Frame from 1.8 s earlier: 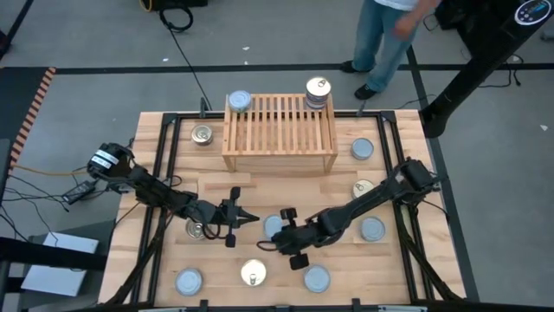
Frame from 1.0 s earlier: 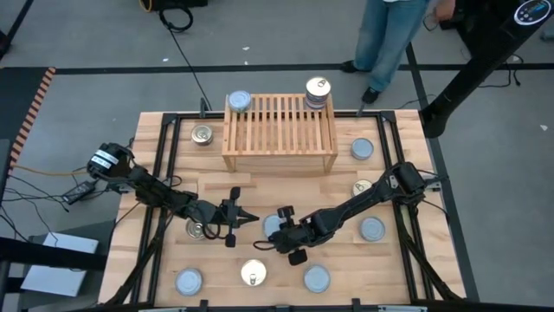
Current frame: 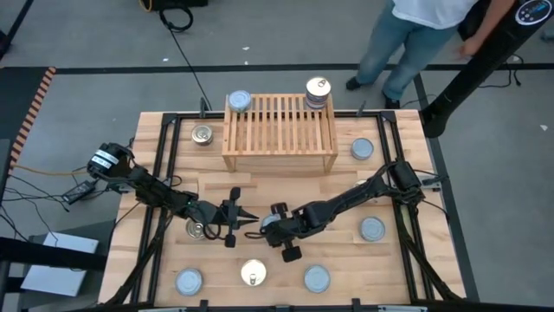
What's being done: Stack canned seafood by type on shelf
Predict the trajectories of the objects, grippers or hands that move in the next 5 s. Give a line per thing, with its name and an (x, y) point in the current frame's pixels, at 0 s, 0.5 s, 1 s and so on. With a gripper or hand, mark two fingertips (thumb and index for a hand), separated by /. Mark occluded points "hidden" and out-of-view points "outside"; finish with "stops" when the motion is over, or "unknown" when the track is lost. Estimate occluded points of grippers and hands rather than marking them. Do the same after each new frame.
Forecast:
hand on the left: outside (377, 29)/(373, 35) (365, 48)/(360, 54) (377, 68)/(371, 74) (412, 81)/(403, 86) (416, 67)/(409, 71) (414, 66)/(406, 71) (419, 44)/(412, 49) (419, 41)/(413, 46) outside outside
hand on the right: (460, 50)/(460, 58) (461, 65)/(462, 72) (451, 88)/(453, 96) (441, 126)/(443, 135) (435, 172)/(437, 182) (439, 174)/(440, 184) (445, 158)/(446, 167) (438, 116)/(442, 125) (404, 94)/(408, 104) (354, 75)/(357, 84) (327, 85)/(330, 94)
robot's left gripper: (259, 219)/(259, 221) (258, 219)/(258, 221) (258, 219)/(258, 221) (258, 219)/(258, 221) (258, 219)/(258, 221) (258, 219)/(258, 221) (258, 219)/(258, 221) (258, 219)/(258, 221) (260, 220)/(260, 222) (261, 220)/(261, 224) (261, 206)/(261, 206)
robot's right gripper: (274, 236)/(274, 236) (281, 240)/(279, 234) (284, 242)/(281, 236) (287, 240)/(285, 236) (287, 238)/(284, 232) (284, 239)/(281, 233) (283, 236)/(282, 233) (281, 235)/(281, 234) (276, 232)/(276, 232) (278, 227)/(278, 227) (283, 235)/(283, 235)

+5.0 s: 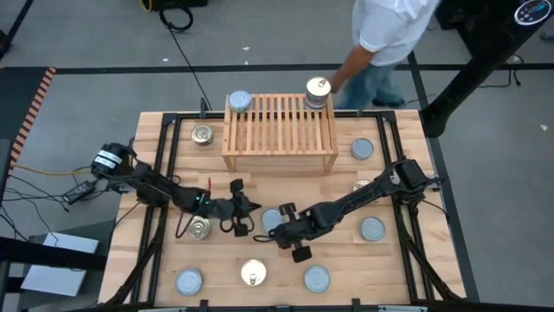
hand on the right: (327, 85)/(330, 94) (342, 90)/(347, 99) (277, 55)/(281, 62) (243, 27)/(247, 36) (220, 38)/(226, 47) (170, 18)/(175, 26) outside (120, 6)/(126, 12) outside outside outside
robot's left gripper: (261, 206)/(261, 206) (266, 207)/(266, 207) (266, 208)/(266, 208) (265, 211)/(265, 211) (266, 215)/(266, 215) (263, 209)/(263, 209) (256, 206)/(256, 207) (257, 214)/(259, 223) (260, 208)/(265, 225) stops
robot's right gripper: (283, 235)/(283, 235) (280, 235)/(280, 235) (277, 230)/(277, 230) (273, 221)/(273, 221) (271, 214)/(271, 214) (270, 216)/(270, 216) (271, 216)/(271, 216) (270, 216)/(270, 215) (271, 211)/(271, 211) stops

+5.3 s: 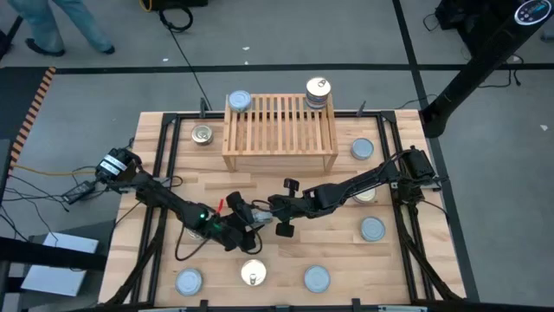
robot's left gripper: (258, 207)/(264, 225) (257, 214)/(261, 228) (258, 218)/(259, 227) (257, 218)/(258, 225) (252, 218)/(255, 228) (251, 215)/(256, 228) (256, 215)/(261, 229) stops
robot's right gripper: (274, 208)/(274, 207) (275, 208)/(275, 208) (278, 210)/(278, 210) (278, 212)/(278, 212) (274, 219)/(274, 219) (276, 222)/(276, 222) (280, 222)/(280, 221) (284, 220)/(284, 219) (279, 221)/(279, 220) (277, 222)/(277, 221) (272, 226)/(272, 226)

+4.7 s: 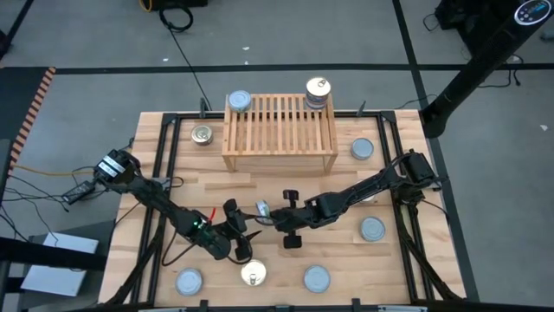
light blue seafood can: (264, 211) (263, 210) (263, 208) (264, 206) (265, 204) (267, 200) (269, 198) (269, 198) (269, 199) (267, 197) (261, 188)
robot's left gripper: (258, 216)/(262, 230) (258, 216)/(262, 230) (256, 215)/(260, 229) (252, 210)/(258, 223) (250, 203)/(260, 218) (253, 195)/(264, 209) (258, 196)/(268, 209) (261, 193)/(271, 206) (265, 198)/(270, 205) (267, 200)/(270, 207) (257, 186)/(260, 194)
robot's right gripper: (277, 220)/(277, 219) (267, 228)/(267, 227) (271, 225)/(271, 225) (262, 225)/(262, 224) (267, 226)/(267, 225) (268, 226)/(268, 225) (269, 227)/(269, 227) (274, 227)/(273, 227) (278, 227)/(278, 227) (280, 227)/(280, 226) (283, 234)/(283, 233)

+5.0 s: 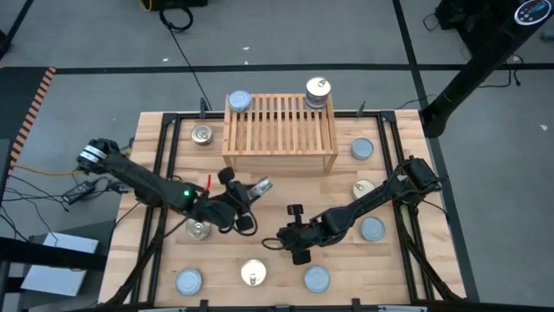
light blue seafood can: (261, 188) (248, 146) (239, 108) (240, 102) (239, 100) stops
robot's left gripper: (257, 186)/(260, 194) (245, 146)/(249, 154) (236, 109)/(239, 116) (238, 102)/(240, 109) (237, 99)/(239, 106) (237, 99)/(239, 106) (239, 98)/(241, 106) (240, 97)/(241, 108) (238, 94)/(240, 108) stops

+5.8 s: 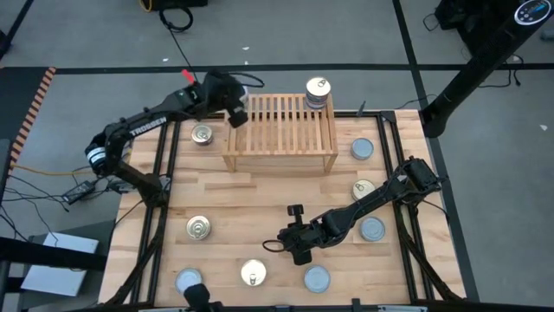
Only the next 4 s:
robot's left gripper: (240, 95)/(240, 96) (239, 94)/(239, 94) (243, 99)/(243, 99) (244, 100)/(244, 100) (247, 101)/(247, 101) (249, 104)/(249, 104) (246, 100)/(246, 100) (244, 96)/(244, 96) (248, 94)/(248, 94)

